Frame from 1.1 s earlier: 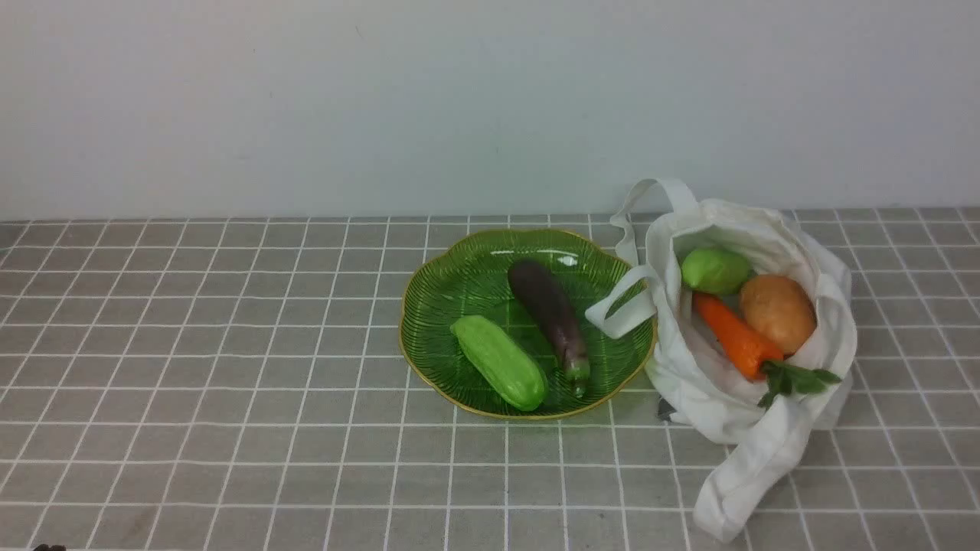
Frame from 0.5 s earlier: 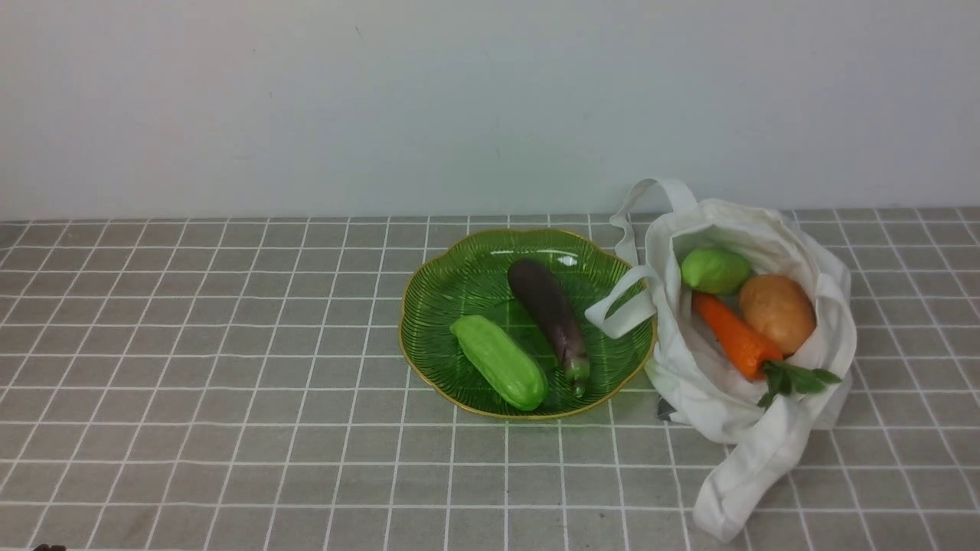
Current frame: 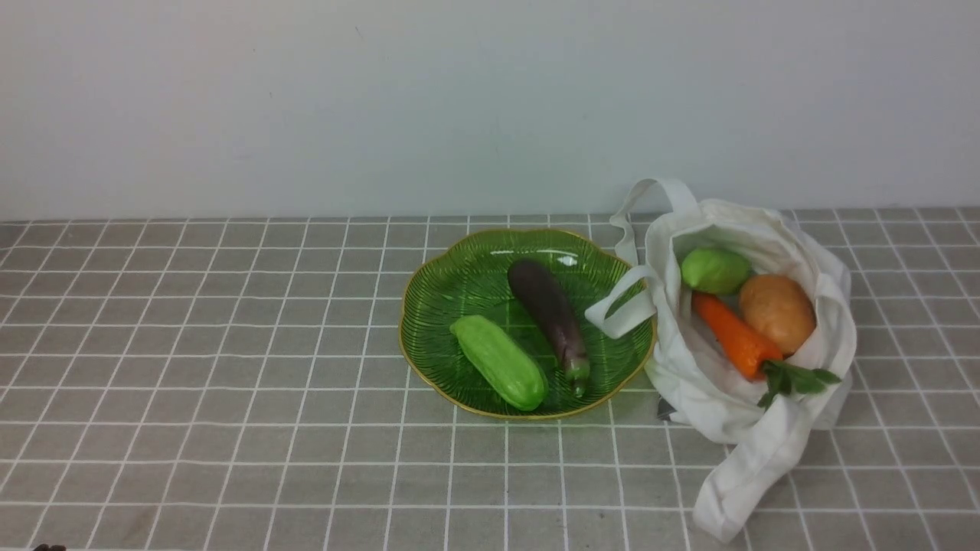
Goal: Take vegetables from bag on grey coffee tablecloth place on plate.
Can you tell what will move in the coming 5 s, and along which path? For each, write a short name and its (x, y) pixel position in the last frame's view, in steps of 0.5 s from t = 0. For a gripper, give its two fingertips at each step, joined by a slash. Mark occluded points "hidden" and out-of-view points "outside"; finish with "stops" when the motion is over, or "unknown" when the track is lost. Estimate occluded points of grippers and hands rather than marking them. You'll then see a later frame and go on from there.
brown potato: (778, 312) (778, 312) (778, 312) (778, 312) (778, 312) (778, 312) (780, 311) (786, 308) (811, 299) (806, 246) (659, 247)
robot's right gripper: outside outside outside outside (952, 387)/(953, 387) (783, 302)/(820, 303) (754, 303)/(803, 300) (760, 311)/(818, 313) (767, 327)/(826, 327) (804, 263)/(874, 266) (536, 261)/(593, 252)

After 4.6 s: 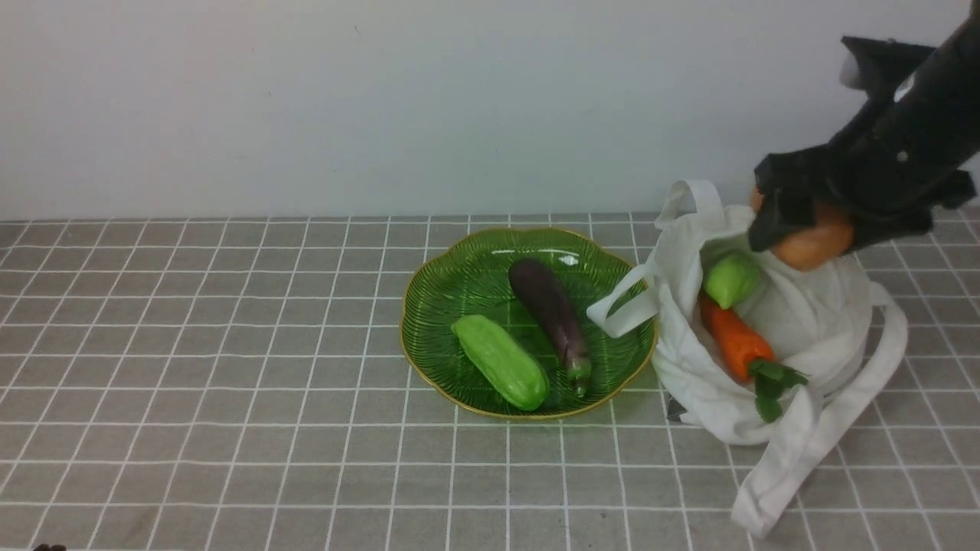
brown potato: (802, 228) (607, 254) (519, 278) (504, 300) (498, 309) stops
robot's right gripper: (750, 237)/(816, 242) (510, 286)/(564, 270) (501, 299)/(566, 276) (540, 137)/(594, 112) (736, 38)/(737, 38) outside outside outside outside outside outside

